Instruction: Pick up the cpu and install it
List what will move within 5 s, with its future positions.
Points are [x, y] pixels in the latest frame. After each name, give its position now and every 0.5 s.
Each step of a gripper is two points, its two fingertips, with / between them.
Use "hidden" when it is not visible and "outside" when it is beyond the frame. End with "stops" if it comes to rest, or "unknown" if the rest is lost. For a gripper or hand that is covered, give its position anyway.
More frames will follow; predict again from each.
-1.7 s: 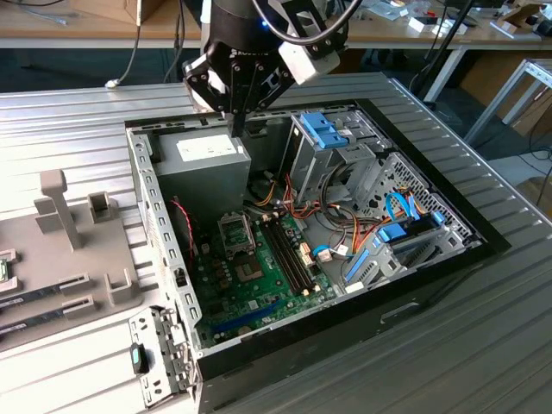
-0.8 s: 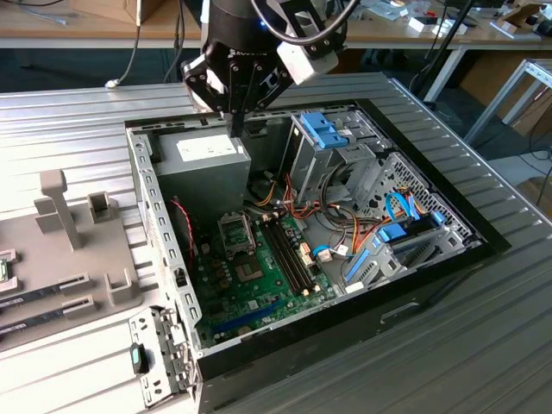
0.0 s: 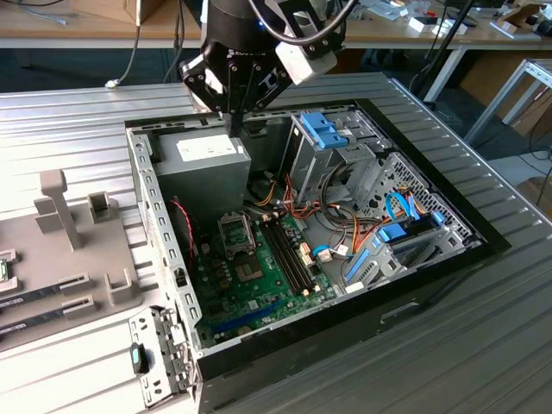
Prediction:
gripper: [233, 131]/[232, 131] [232, 131]/[231, 131] [231, 131]/[231, 131] [230, 132]/[229, 132] [228, 132]/[228, 132] [228, 132]/[227, 132] [226, 132]/[226, 132] [225, 132]/[225, 132] stops

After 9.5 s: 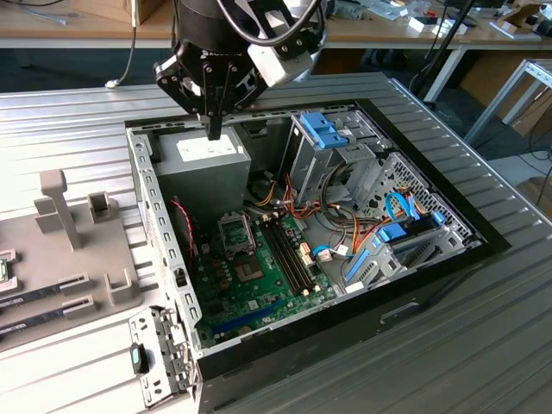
gripper: [213, 134]/[212, 134] [212, 134]/[212, 134] [211, 134]/[211, 134] [211, 134]/[210, 134] [210, 134]/[209, 134] [209, 134]/[208, 134] [208, 134]/[207, 134] [206, 135]/[206, 135] [205, 135]/[204, 135] stops

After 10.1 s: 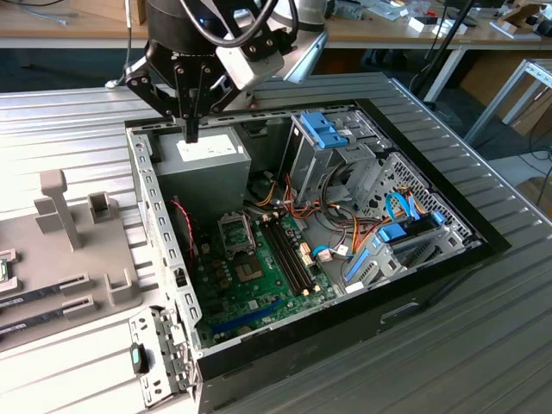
gripper: [191, 136]/[190, 136] [190, 137]/[189, 137] [188, 137]/[188, 137] [187, 137]/[186, 137] [185, 137]/[185, 137] [184, 137]/[183, 137] [182, 137]/[182, 137] [181, 138]/[181, 138] stops

